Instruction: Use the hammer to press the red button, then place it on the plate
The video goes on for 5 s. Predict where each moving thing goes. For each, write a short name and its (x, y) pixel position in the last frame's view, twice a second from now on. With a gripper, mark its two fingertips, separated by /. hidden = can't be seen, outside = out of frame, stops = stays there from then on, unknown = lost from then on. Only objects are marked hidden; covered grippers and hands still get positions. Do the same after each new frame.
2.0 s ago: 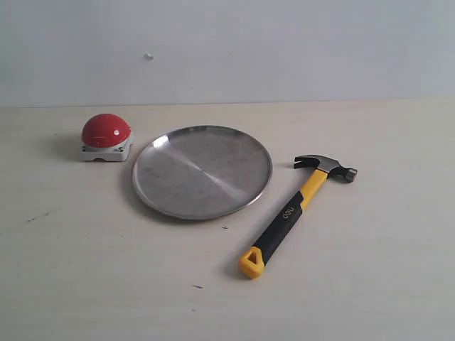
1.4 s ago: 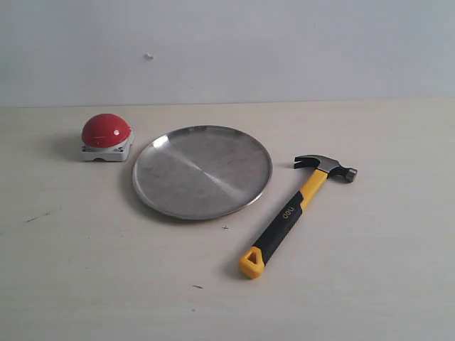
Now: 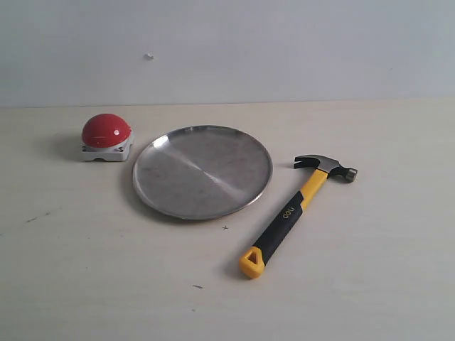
yellow and black claw hammer: (294, 211) (294, 211) (294, 211) (294, 211) (294, 211) (294, 211) (294, 211) (294, 211) (294, 211) (299, 215) (309, 188)
robot's right gripper: outside outside (332, 200)/(332, 200) (309, 147)/(309, 148) (300, 137)/(300, 137) (323, 156)/(324, 156) (304, 170)/(337, 182) (303, 179)/(343, 195) (302, 186)/(339, 201) (307, 189)/(324, 195) (303, 171)/(320, 177)

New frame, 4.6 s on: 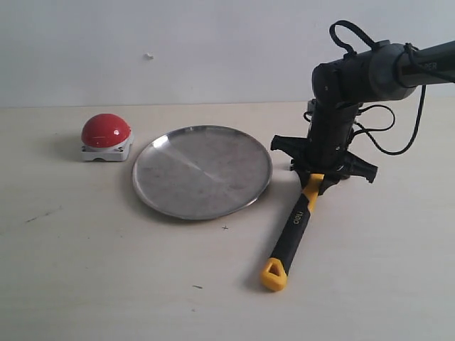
yellow and black claw hammer: (300, 216) (311, 181) (321, 146) (327, 124) (323, 121) (323, 119) (323, 119) (323, 119) (322, 118) (318, 114) (313, 112)
robot's left gripper: outside outside outside outside outside outside outside (76, 124)/(77, 124) (206, 111)/(206, 111) (256, 140)/(268, 141) (291, 137)/(323, 149)
robot's right gripper: (306, 189)/(323, 195) (303, 161)/(321, 167) (315, 91)/(334, 93) (304, 99)/(322, 98) (305, 79)/(323, 79) (305, 76)/(324, 76) (305, 76)/(324, 76) (305, 76)/(324, 76) (304, 75)/(323, 75) (301, 72)/(319, 71) (300, 70)/(318, 71)

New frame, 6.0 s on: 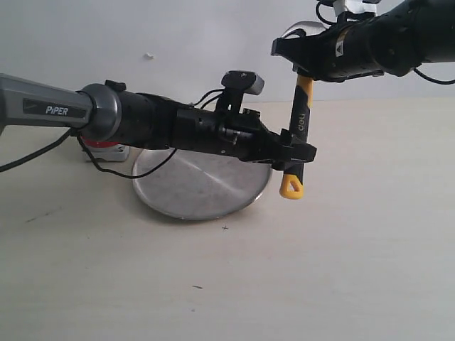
yellow and black claw hammer: (302, 107) (302, 107) (303, 107) (303, 107) (269, 86) (234, 65) (181, 51) (70, 55) (48, 38) hidden (1, 25)
robot's left gripper: (279, 139)/(313, 153) (295, 136)/(328, 148) (307, 142)/(325, 148) (300, 141)/(316, 148) (294, 131)/(309, 137) (252, 103)/(264, 106) (174, 67)/(188, 70) (51, 82)/(68, 85) (34, 60)/(52, 67) outside outside
robot's right gripper: (294, 64)/(311, 68) (293, 63)/(310, 66) (293, 63)/(311, 67) (293, 63)/(311, 66) (290, 58)/(315, 61) (290, 54)/(330, 57) (294, 46)/(334, 46) (300, 43)/(308, 42) (307, 36)/(307, 36) (401, 94)/(401, 94) (404, 114)/(404, 114)

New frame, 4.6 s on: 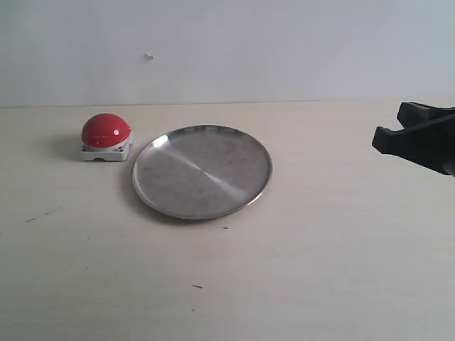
yellow and black claw hammer: hidden (1, 25) (45, 83) (45, 90) (42, 84) (48, 101) (80, 132) (107, 82) (110, 81) (108, 93) (132, 105)
robot's left gripper: outside outside/(1, 60) (38, 139)/(56, 142) (25, 113)/(44, 116) outside (34, 139)/(52, 142) (63, 166)/(78, 169) (104, 107)/(116, 114) (101, 110)/(114, 118) (66, 107)/(82, 110) (118, 118)/(133, 128)

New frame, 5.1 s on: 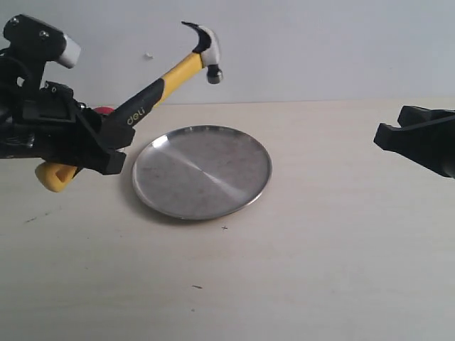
yellow and black claw hammer: (137, 108) (163, 117) (170, 119) (179, 128) (187, 139) (186, 146) (186, 147) (188, 148) (189, 157) (193, 168) (192, 170)
robot's left gripper: (116, 122)/(132, 132) (145, 137)/(162, 140) (162, 142)/(177, 138) (188, 130)/(196, 121) (187, 157)/(196, 149) (187, 165)/(195, 156) (187, 167)/(195, 158) (188, 169)/(197, 160) (188, 171)/(199, 162) (179, 162)/(201, 155) (155, 133)/(168, 134)

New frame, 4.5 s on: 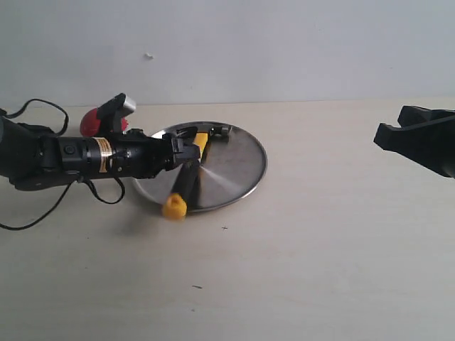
robot's left gripper: (179, 162)/(201, 155) (155, 133)/(168, 134) (108, 113)/(109, 113) (71, 83)/(71, 83) (14, 76)/(14, 76) outside outside outside outside stops
robot's right gripper: (404, 115)/(404, 115) (404, 115)/(404, 115) (404, 115)/(404, 115) (404, 115)/(404, 115) (404, 115)/(404, 115) (404, 115)/(404, 115) (404, 115)/(404, 115) (404, 115)/(404, 115) (404, 115)/(404, 115) (405, 114)/(405, 114) outside

